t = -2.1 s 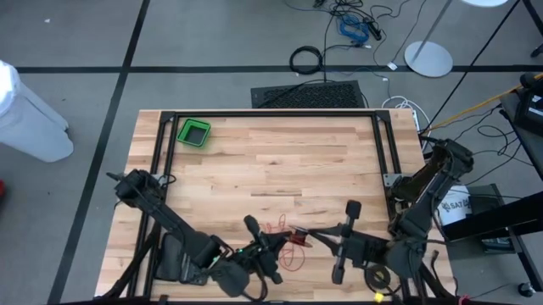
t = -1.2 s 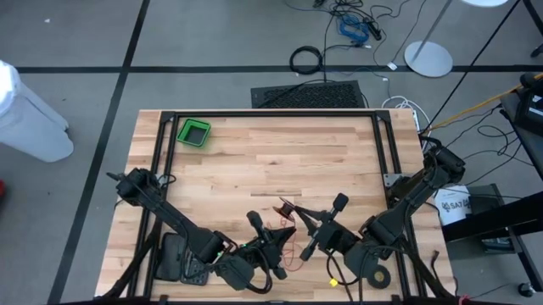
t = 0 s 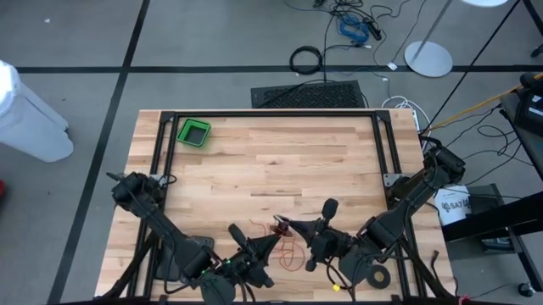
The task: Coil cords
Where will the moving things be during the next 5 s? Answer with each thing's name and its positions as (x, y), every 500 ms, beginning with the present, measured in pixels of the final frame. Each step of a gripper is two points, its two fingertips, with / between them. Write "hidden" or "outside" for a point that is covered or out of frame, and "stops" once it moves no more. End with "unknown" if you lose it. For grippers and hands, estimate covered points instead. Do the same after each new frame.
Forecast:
red wire spool: (282, 226) (284, 236) (288, 252) (290, 258) (291, 248) (291, 248) (296, 242) (309, 233) (319, 227) (330, 222) (335, 220)
robot's left gripper: (278, 235)/(279, 235) (274, 244)/(274, 244) (277, 260)/(277, 261) (274, 266)/(274, 266) (269, 254)/(269, 255) (238, 222)/(242, 228) (244, 213)/(248, 219) (286, 281)/(284, 289) (291, 243)/(292, 250) (296, 218)/(296, 225) (272, 215)/(273, 223)
robot's right gripper: (291, 222)/(291, 222) (294, 234)/(294, 234) (297, 247)/(297, 247) (298, 252)/(298, 252) (300, 242)/(300, 242) (300, 242)/(300, 242) (306, 236)/(306, 236) (317, 227)/(317, 227) (330, 215)/(330, 215) (346, 205)/(346, 205) (336, 218)/(336, 218)

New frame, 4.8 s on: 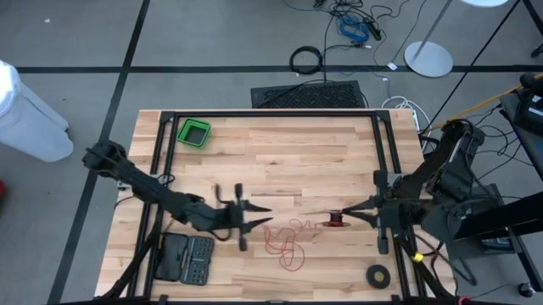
red wire spool: (336, 219) (333, 222) (330, 225) stops
robot's left gripper: (272, 211)/(273, 218) (283, 230)/(283, 237) (295, 236)/(295, 246) (296, 227)/(298, 240) (296, 227)/(298, 241) (297, 227)/(299, 241) (299, 224)/(301, 238) (300, 226)/(301, 240) (311, 233)/(311, 246) (307, 229)/(309, 241) (306, 231)/(308, 243)
robot's right gripper: (342, 212)/(342, 212) (334, 220)/(334, 220) stops

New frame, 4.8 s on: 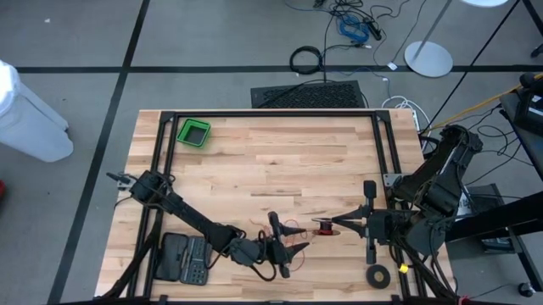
red wire spool: (326, 227) (326, 227) (326, 227) (326, 227) (326, 227) (319, 219) (311, 208) (300, 202) (289, 198) (284, 200) (288, 211)
robot's left gripper: (306, 231)/(308, 243) (305, 235)/(307, 243) (303, 234)/(305, 242) (302, 233)/(304, 240) (303, 237)/(303, 237) (308, 215)/(308, 215) (314, 213)/(314, 213) (316, 214)/(316, 214) (315, 217)/(315, 217) (306, 225)/(306, 225) (301, 231)/(301, 231)
robot's right gripper: (332, 220)/(332, 220) (332, 220)/(332, 220) (332, 220)/(332, 220) (332, 220)/(332, 220) (332, 220)/(332, 220) (332, 219)/(332, 219) (321, 204)/(321, 204) (304, 191)/(304, 191) (294, 190)/(294, 190) (293, 194)/(293, 194) (293, 196)/(293, 196)

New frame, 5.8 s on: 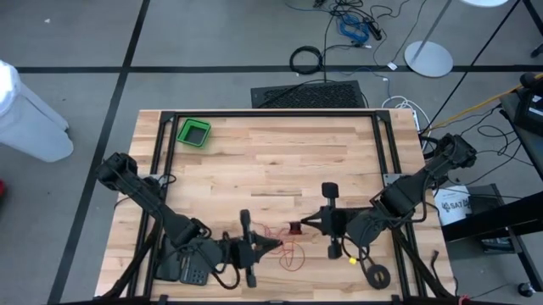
red wire spool: (295, 228) (301, 235) (305, 241) (306, 241) (306, 241) stops
robot's left gripper: (282, 243)/(282, 243) (281, 251)/(281, 251) (281, 251)/(281, 253) (281, 251)/(280, 258) (286, 247)/(287, 254) (293, 242)/(294, 249) (299, 240)/(300, 246) (298, 242)/(298, 242) stops
robot's right gripper: (302, 221)/(302, 221) (309, 229)/(309, 229) (311, 234)/(311, 234) (311, 234)/(311, 234) (310, 233)/(310, 233) (310, 232)/(310, 232) (310, 233)/(310, 233) (311, 234)/(311, 234) (316, 239)/(315, 228) (314, 235)/(313, 226) (310, 231)/(310, 230)

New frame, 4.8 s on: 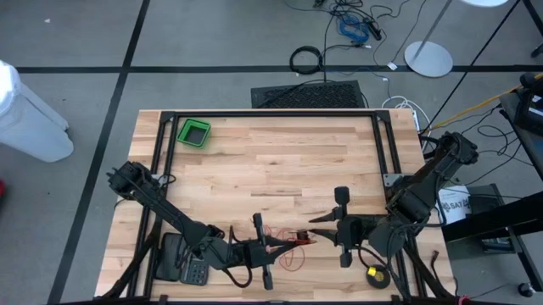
red wire spool: (302, 237) (302, 238) (305, 237) (312, 232) (314, 235) (314, 235) (314, 235) (314, 235) (314, 235) (303, 216) (287, 201)
robot's left gripper: (296, 244)/(296, 244) (296, 244)/(296, 245) (287, 247)/(289, 257) (282, 241)/(285, 251) (296, 240)/(298, 252) (291, 233)/(295, 249) (288, 237)/(291, 249) (289, 236)/(292, 247) (290, 238)/(291, 241) (293, 224)/(293, 224) (295, 216)/(295, 216)
robot's right gripper: (310, 230)/(310, 223) (310, 230)/(310, 230) (312, 231)/(312, 231) (320, 224)/(320, 224) (323, 227)/(323, 227) (323, 227)/(323, 227) (323, 227)/(323, 227) (323, 227)/(323, 227) (323, 227)/(323, 227) (315, 210)/(315, 210) (297, 198)/(297, 198)

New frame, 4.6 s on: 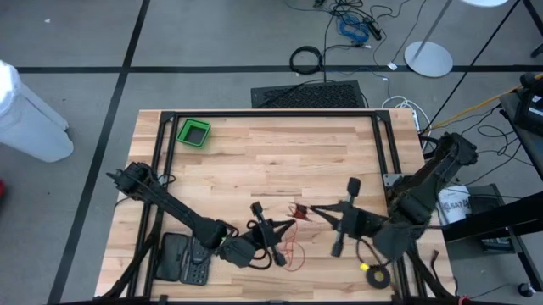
red wire spool: (300, 212) (283, 198) (282, 202) (286, 210) (292, 221) (299, 232) (300, 235) stops
robot's left gripper: (294, 220)/(294, 220) (296, 216)/(296, 216) (293, 222)/(294, 222) (279, 228)/(279, 229) (276, 231)/(276, 231) (277, 237)/(278, 240) (277, 236)/(278, 241) (281, 237)/(282, 242) (294, 240)/(295, 246) stops
robot's right gripper: (311, 207)/(311, 207) (294, 196)/(294, 196) (292, 194)/(292, 194) (292, 206)/(292, 206) (304, 218)/(304, 218) (308, 227)/(308, 227) stops

